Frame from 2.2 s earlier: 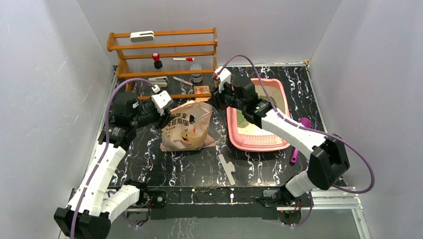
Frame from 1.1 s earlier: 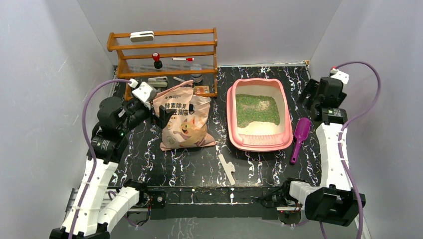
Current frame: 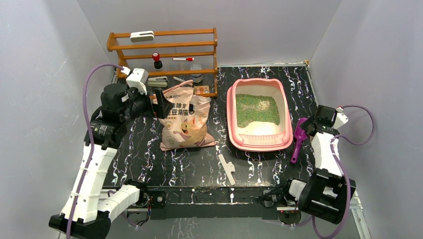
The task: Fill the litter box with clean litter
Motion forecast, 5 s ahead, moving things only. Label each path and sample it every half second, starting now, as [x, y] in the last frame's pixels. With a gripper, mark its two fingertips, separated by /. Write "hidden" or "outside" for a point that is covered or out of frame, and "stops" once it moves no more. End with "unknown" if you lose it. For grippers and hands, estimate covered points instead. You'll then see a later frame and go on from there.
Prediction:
purple plastic scoop: [299, 138] [299, 138] [299, 138] [303, 135] [307, 132] [310, 124] [281, 117] [232, 112] [224, 118] [218, 123] [218, 125]
robot's left gripper: [154, 100]/[173, 104] [154, 101]/[173, 104] [155, 101]/[174, 104] [154, 101]/[173, 104] [154, 101]/[174, 104] [157, 99]/[176, 102] [157, 100]/[175, 101] [170, 103]/[185, 101] [186, 107]/[196, 105] [193, 114]/[199, 113] [200, 118]/[202, 118]
robot's right gripper: [307, 129]/[317, 141] [304, 134]/[310, 144] [305, 133]/[309, 140] [306, 140]/[306, 140] [314, 135]/[314, 135] [320, 127]/[320, 127] [285, 100]/[285, 100] [229, 110]/[229, 110] [219, 117]/[219, 117] stops

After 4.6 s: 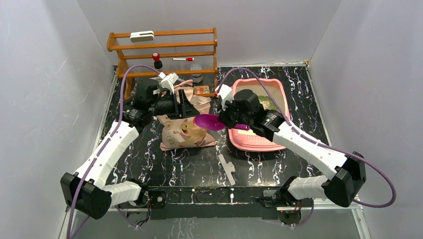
purple plastic scoop: [218, 123] [218, 125] [217, 126] [216, 128] [239, 106] [249, 97] [232, 107] [211, 137] [192, 177] [209, 178] [211, 178]
robot's left gripper: [193, 114]/[199, 113] [200, 118]/[202, 118] [201, 122]/[203, 122] [200, 125]/[201, 125] [203, 110]/[204, 110] [193, 114]/[200, 114] [200, 109]/[211, 109] [205, 111]/[205, 111] [194, 117]/[199, 117] [168, 122]/[182, 119] [158, 132]/[173, 126]
robot's right gripper: [218, 118]/[218, 118] [217, 119]/[217, 119] [216, 120]/[216, 120] [215, 123]/[215, 123] [230, 103]/[230, 103] [251, 91]/[251, 91] [225, 103]/[225, 103] [211, 118]/[216, 112] [218, 127]/[231, 116] [200, 162]/[212, 152] [201, 162]/[214, 154]

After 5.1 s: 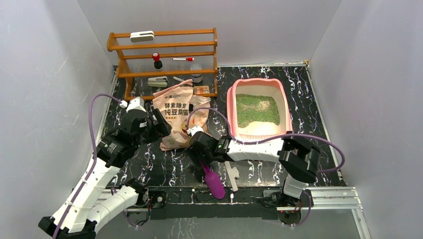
purple plastic scoop: [211, 178] [216, 176] [212, 141] [220, 123] [218, 120] [210, 117] [198, 116] [194, 121] hidden hidden hidden
robot's left gripper: [154, 132]/[170, 126] [151, 132]/[167, 125] [160, 129]/[177, 122] [198, 117]/[208, 115] [220, 128]/[224, 128] [216, 130]/[217, 131] [199, 130]/[200, 131] [194, 133]/[195, 134] [191, 130]/[192, 131] [186, 124]/[199, 138] [173, 104]/[191, 108]
robot's right gripper: [196, 164]/[208, 156] [203, 160]/[205, 158] [204, 120]/[207, 118] [216, 101]/[219, 100] [213, 98]/[215, 98] [208, 98]/[214, 98] [216, 86]/[229, 85] [206, 96]/[217, 96] [203, 104]/[207, 105] [213, 106]/[216, 107] [233, 92]/[235, 93]

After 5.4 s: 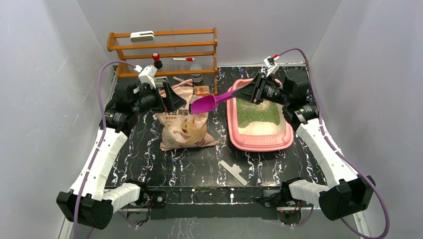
purple plastic scoop: [213, 101] [207, 103] [207, 102] [206, 102] [204, 109] [204, 110] [204, 110] [205, 107] [218, 96] [230, 91] [230, 95]
robot's left gripper: [171, 101]/[186, 101] [182, 104]/[190, 102] [190, 105]/[190, 105] [188, 105]/[188, 105] [185, 109]/[185, 110] [185, 109]/[185, 110] [185, 109]/[185, 110] [180, 103]/[188, 111] [158, 91]/[176, 94] [162, 82]/[178, 92] [175, 85]/[185, 96]
robot's right gripper: [232, 93]/[233, 94] [230, 93]/[230, 93] [230, 92]/[230, 92] [229, 95]/[232, 95] [229, 97]/[230, 98] [219, 107]/[219, 107] [218, 107]/[218, 108] [217, 106]/[218, 107] [237, 87]/[239, 88] [239, 92]/[242, 93] [238, 95]/[241, 95]

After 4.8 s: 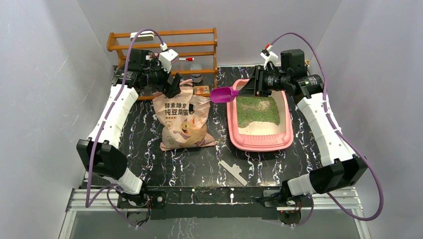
purple plastic scoop: [231, 94] [229, 97] [226, 100] [223, 103] [218, 108] [213, 115] [219, 119] [216, 121] [215, 121] [214, 122] [211, 124]
tan printed cat litter bag: [184, 119] [184, 123] [183, 128] [183, 132] [183, 133] [183, 133] [188, 133] [190, 133] stops
robot's left gripper: [166, 80]/[180, 91] [177, 89]/[185, 97] [182, 100]/[182, 100] [177, 116]/[178, 116] [178, 116]/[179, 117] [179, 117]/[179, 118] [197, 115]/[197, 115] [191, 120]/[191, 121] [191, 118]/[191, 119] [190, 118]/[191, 120] [177, 118]/[184, 128]
robot's right gripper: [239, 93]/[242, 93] [238, 96]/[241, 96] [237, 95]/[239, 95] [232, 104]/[235, 104] [224, 104]/[227, 104] [220, 111]/[223, 110] [225, 116]/[228, 116] [218, 117]/[222, 117] [219, 116]/[223, 116] [213, 121]/[217, 120] [209, 124]/[212, 123]

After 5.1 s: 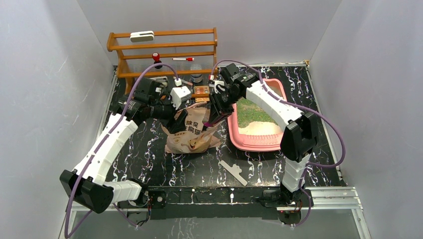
purple plastic scoop: [210, 124] [212, 122] [218, 117] [222, 118] [217, 120] [210, 124] [214, 119] [222, 115] stops
robot's right gripper: [209, 123]/[212, 123] [211, 123]/[213, 123] [224, 114]/[225, 116] [232, 114]/[233, 116] [216, 120]/[220, 120] [209, 122]/[212, 123] [218, 114]/[220, 116] [232, 111]/[232, 113] [236, 112]/[237, 115] [231, 111]/[232, 113] [237, 108]/[238, 110]

